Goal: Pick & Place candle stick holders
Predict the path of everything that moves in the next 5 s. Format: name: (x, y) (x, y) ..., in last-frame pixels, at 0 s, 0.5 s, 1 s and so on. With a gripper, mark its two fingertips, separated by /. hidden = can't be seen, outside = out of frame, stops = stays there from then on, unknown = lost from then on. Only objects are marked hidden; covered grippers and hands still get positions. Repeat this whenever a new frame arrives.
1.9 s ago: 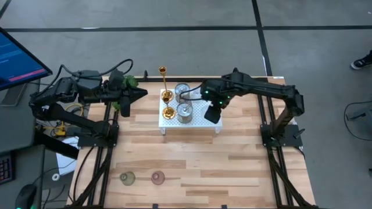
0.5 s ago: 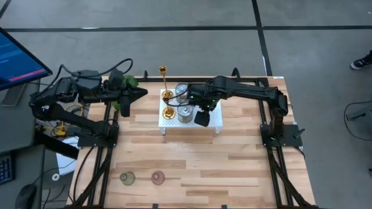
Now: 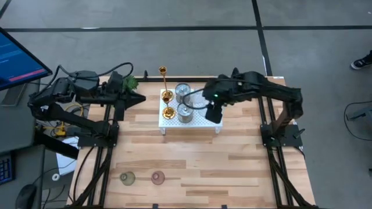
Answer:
left gripper: (146, 99)/(146, 97) (139, 107)/(139, 106) (139, 104)/(139, 102) (139, 104)/(139, 102) (133, 116)/(134, 114) (125, 136)/(128, 133) (118, 159)/(124, 153) (113, 176)/(119, 167) (112, 182)/(119, 169) (116, 183)/(122, 169) (118, 182)/(124, 170)
right gripper: (212, 107)/(214, 98) (220, 105)/(223, 96) (215, 101)/(215, 96) (208, 106)/(209, 104) (214, 104)/(214, 101) (223, 101)/(223, 98) (225, 106)/(225, 104) (222, 110)/(223, 108) stops

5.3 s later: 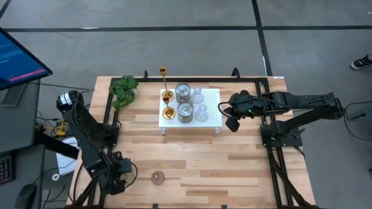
green glass candle holder: (127, 178) (128, 177) (135, 171) (142, 167) (144, 167) (144, 167) (146, 163) (146, 155) (151, 149) (168, 152) (178, 154)
left gripper: (121, 182)/(126, 172) (121, 179)/(126, 173) (128, 174)/(133, 167) (135, 170)/(138, 164) (139, 169)/(142, 163) (139, 168)/(142, 162) (141, 165)/(144, 158) (143, 157)/(146, 150) (149, 150)/(151, 144) (166, 150)/(164, 145) (176, 153)/(174, 147)
right gripper: (223, 111)/(223, 109) (223, 113)/(223, 111) (223, 113)/(223, 111) (223, 113)/(223, 111) (223, 113)/(223, 111) (223, 115)/(223, 113) (223, 115)/(223, 113) (223, 115)/(223, 114) (221, 118)/(222, 115) (212, 130)/(213, 122) (195, 149)/(196, 139)

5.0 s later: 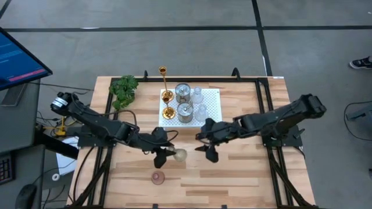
left gripper: (176, 153)/(174, 147) (177, 159)/(176, 153) (177, 153)/(176, 148) (176, 154)/(175, 148) (176, 154)/(175, 148) (176, 153)/(176, 142) (174, 151)/(173, 138) (156, 135)/(158, 124) (156, 135)/(158, 123) (150, 134)/(152, 122) (145, 131)/(146, 120)
right gripper: (195, 149)/(196, 139) (192, 158)/(193, 147) (199, 162)/(200, 151) (199, 161)/(200, 151) (200, 161)/(201, 150) (201, 160)/(202, 149) (198, 158)/(201, 147) (189, 170)/(191, 157) (179, 158)/(180, 145) (175, 155)/(177, 140) (169, 157)/(170, 144)

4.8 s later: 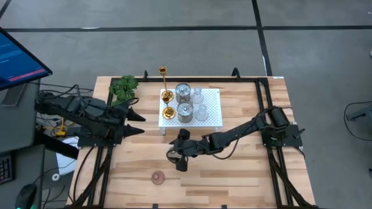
green glass candle holder: (174, 153) (174, 153) (174, 154) (176, 155) (184, 156) hidden hidden (217, 95) (214, 95) stops
right gripper: (168, 157)/(169, 143) (170, 157)/(171, 146) (171, 158)/(173, 151) (174, 159)/(175, 152) (182, 159)/(183, 152) (214, 154)/(216, 147) (216, 121)/(218, 115) (217, 94)/(219, 88) (213, 93)/(215, 88) (210, 93)/(212, 87) (209, 89)/(214, 81)

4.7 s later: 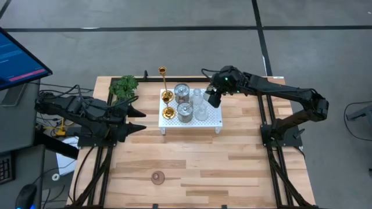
pink glass candle holder: (158, 178) (158, 178) (158, 178) (158, 176) (160, 174) (164, 168) (179, 158) (196, 149) (210, 133) (219, 124) (220, 124)
left gripper: (146, 127)/(146, 116) (142, 141)/(145, 116) (138, 165)/(141, 144) (143, 175)/(145, 160) (155, 175)/(156, 165) (166, 170)/(166, 163) (181, 160)/(181, 153) (197, 151)/(197, 144) (211, 136)/(208, 129) (220, 127)/(216, 122) (221, 129)/(216, 123)
right gripper: (209, 92)/(211, 87) (209, 87)/(215, 77) (217, 91)/(223, 78) (220, 97)/(226, 84) (220, 104)/(225, 91) (222, 113)/(226, 101) (227, 123)/(232, 111) (232, 126)/(238, 114) (241, 128)/(245, 116) (248, 131)/(250, 118) (250, 134)/(252, 121)

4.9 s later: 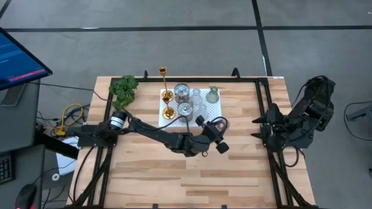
pink glass candle holder: (220, 125) (219, 122) (218, 120) (217, 118) stops
left gripper: (221, 129)/(216, 124) (221, 127)/(215, 122) (220, 125)/(214, 120) (220, 123)/(213, 118) (219, 123)/(213, 118) (219, 123)/(213, 118) (219, 123)/(213, 118) (219, 123)/(213, 118) (219, 123)/(213, 118) (222, 123)/(213, 116) (226, 121)/(215, 113)
right gripper: (250, 134)/(252, 121) (249, 134)/(251, 121) (248, 133)/(251, 121) (247, 132)/(251, 120) (244, 128)/(249, 117) (236, 125)/(242, 114) (227, 124)/(232, 113) (223, 123)/(225, 112) (220, 121)/(222, 110) stops

